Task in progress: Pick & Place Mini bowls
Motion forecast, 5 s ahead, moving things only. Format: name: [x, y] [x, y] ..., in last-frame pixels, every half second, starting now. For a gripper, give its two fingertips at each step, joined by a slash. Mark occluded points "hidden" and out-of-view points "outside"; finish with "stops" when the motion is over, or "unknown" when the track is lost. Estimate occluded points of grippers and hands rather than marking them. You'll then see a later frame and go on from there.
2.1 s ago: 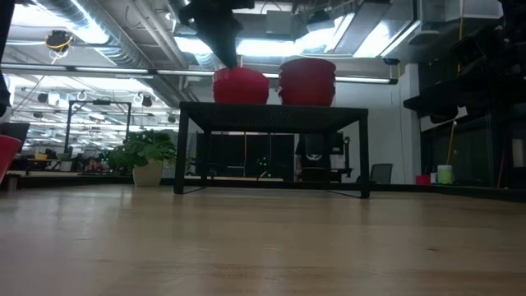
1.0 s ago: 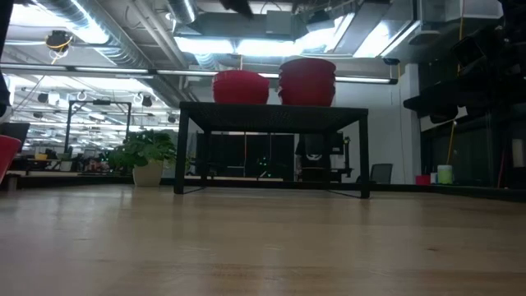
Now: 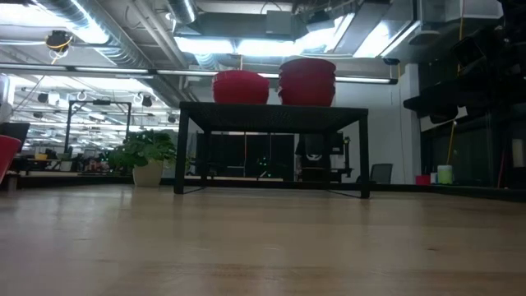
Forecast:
red mini bowl: [5, 156] [5, 156] [5, 156] [5, 156] [4, 155] [7, 150] [24, 99] [46, 15] hidden hidden hidden

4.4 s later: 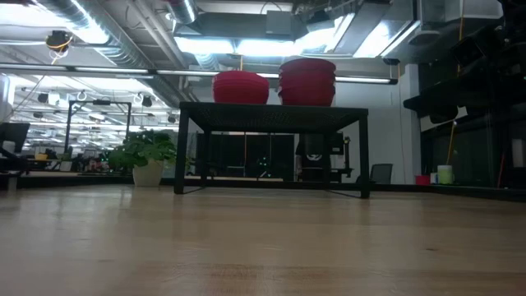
red mini bowl: hidden hidden [238, 22] [242, 38] [241, 55] [239, 69] [239, 78] [240, 83] stops
robot's left gripper: outside outside [225, 7]/[225, 7] [241, 26]/[241, 26] [237, 54]/[237, 54] [236, 58]/[236, 58] [234, 66]/[234, 66] [234, 68]/[233, 66] [234, 24]/[235, 18] [222, 29]/[225, 20] [169, 70]/[170, 57]

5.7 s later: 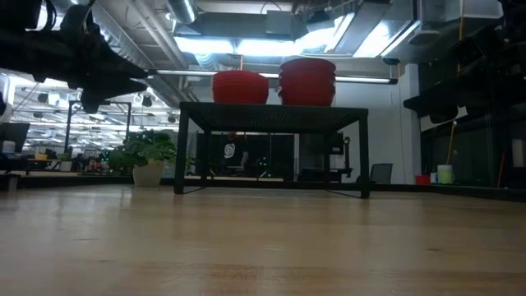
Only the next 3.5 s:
robot's left gripper: [148, 85]/[149, 75] [139, 93]/[140, 85] [139, 95]/[141, 89] stops

